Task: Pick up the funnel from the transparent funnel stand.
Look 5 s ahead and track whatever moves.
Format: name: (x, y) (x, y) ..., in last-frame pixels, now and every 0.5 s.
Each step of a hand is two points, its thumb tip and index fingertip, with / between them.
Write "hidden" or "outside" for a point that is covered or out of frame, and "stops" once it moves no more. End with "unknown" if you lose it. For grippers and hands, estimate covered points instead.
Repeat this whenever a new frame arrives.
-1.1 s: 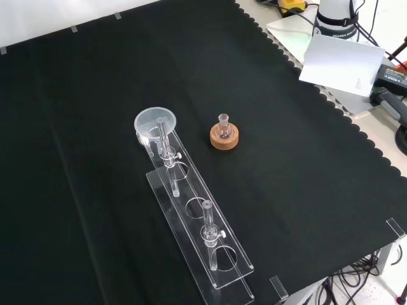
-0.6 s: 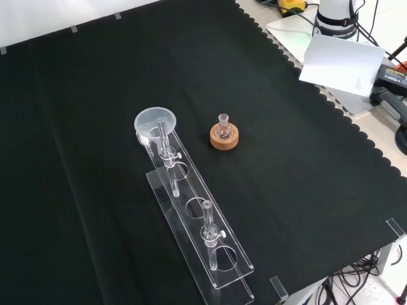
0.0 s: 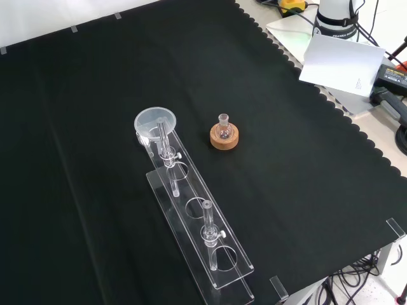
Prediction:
translucent plastic funnel: (155, 126) (155, 126) (155, 126) (155, 126) (155, 126) (155, 126) (155, 126) (155, 126) (155, 126) (156, 121) (158, 112)
white five-fingered robot hand: outside outside (177, 13)/(129, 2) (176, 43)/(122, 35) (177, 84)/(116, 81) (183, 107)/(117, 110) (186, 118)/(119, 126) (188, 122)/(122, 133) (191, 127)/(124, 141) (190, 125)/(127, 136) (188, 120)/(130, 124)

